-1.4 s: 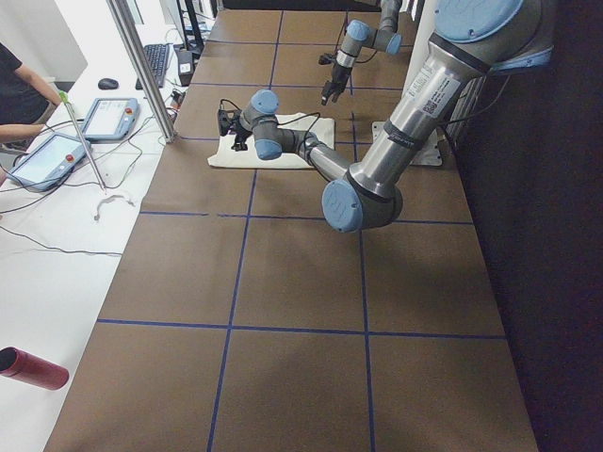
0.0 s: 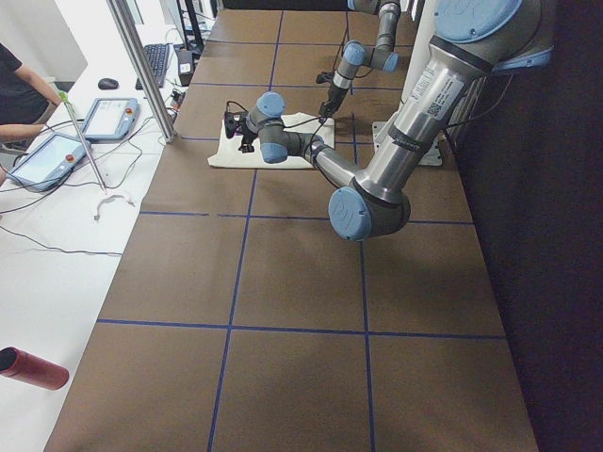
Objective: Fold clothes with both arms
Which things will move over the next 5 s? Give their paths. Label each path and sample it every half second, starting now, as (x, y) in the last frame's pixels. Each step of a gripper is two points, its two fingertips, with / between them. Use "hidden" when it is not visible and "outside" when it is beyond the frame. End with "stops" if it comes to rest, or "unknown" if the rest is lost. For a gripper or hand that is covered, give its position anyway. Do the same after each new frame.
cream cloth garment: (276, 141) (276, 141) (276, 141) (276, 141) (276, 141) (276, 141) (276, 141) (276, 141) (286, 137) (289, 135) (283, 136)
robot's left gripper: (240, 150)/(238, 136) (241, 150)/(239, 136) (265, 146)/(261, 132) (312, 152)/(307, 140) (325, 164)/(320, 152) (331, 166)/(326, 155) (331, 168)/(327, 159) (329, 162)/(329, 162) (335, 144)/(335, 144) (335, 129)/(335, 129) (296, 135)/(296, 135)
robot's right gripper: (320, 124)/(328, 120) (326, 124)/(327, 124) (326, 120)/(326, 120) (326, 118)/(327, 118) (328, 118)/(329, 118) (328, 118)/(328, 118) (328, 118)/(328, 118) (328, 117)/(328, 117) (337, 106)/(337, 106) (333, 90)/(334, 90) (304, 96)/(305, 96)

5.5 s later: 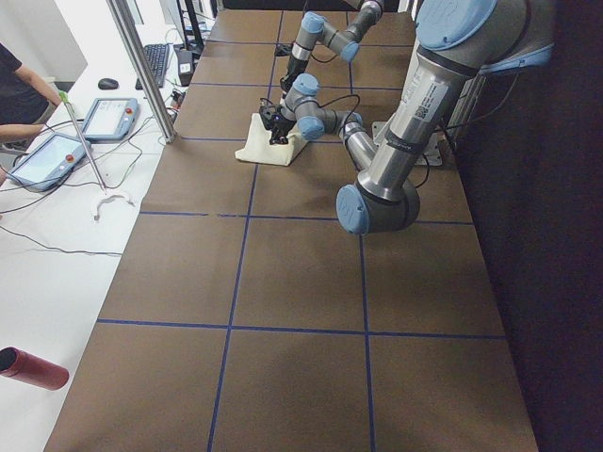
robot's left gripper: (271, 144)/(271, 143) (269, 147)/(269, 147) (266, 150)/(266, 150) (263, 156)/(263, 155) (258, 153)/(258, 153) (253, 151)/(253, 151) (247, 153)/(246, 150) (245, 151)/(242, 140) (261, 143)/(261, 143) (265, 141)/(265, 140) (265, 142)/(265, 138)
robot's right gripper: (285, 100)/(285, 100) (283, 103)/(283, 103) (280, 109)/(280, 109) (279, 112)/(279, 112) (276, 110)/(276, 110) (273, 110)/(274, 109) (270, 109)/(271, 108) (263, 105)/(272, 100) (266, 104)/(277, 98) stops

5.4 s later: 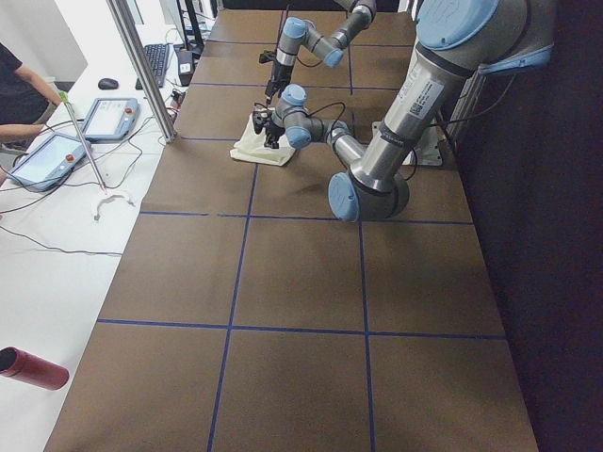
robot's left gripper: (266, 146)/(266, 146) (251, 146)/(251, 145) (219, 151)/(219, 151) (203, 156)/(203, 156) (225, 173)/(225, 172) (245, 192)/(245, 192) (229, 229)/(229, 229) (261, 292)/(267, 275) (277, 316)/(289, 283) (273, 325)/(284, 293) (269, 323)/(278, 289)
robot's right gripper: (269, 106)/(280, 100) (270, 106)/(280, 101) (272, 108)/(282, 102) (273, 109)/(283, 103) (266, 87)/(274, 81) (262, 43)/(268, 38) (268, 11)/(271, 4) (284, 12)/(285, 5) (288, 14)/(288, 7) (291, 15)/(292, 7) (296, 13)/(296, 6)

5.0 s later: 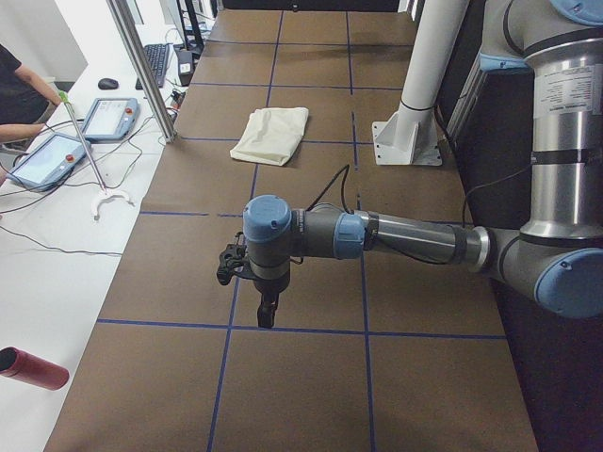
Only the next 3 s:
robot's left gripper: (269, 324)/(278, 290) (267, 322)/(276, 288) (278, 330)/(283, 296) (277, 337)/(281, 302) stops

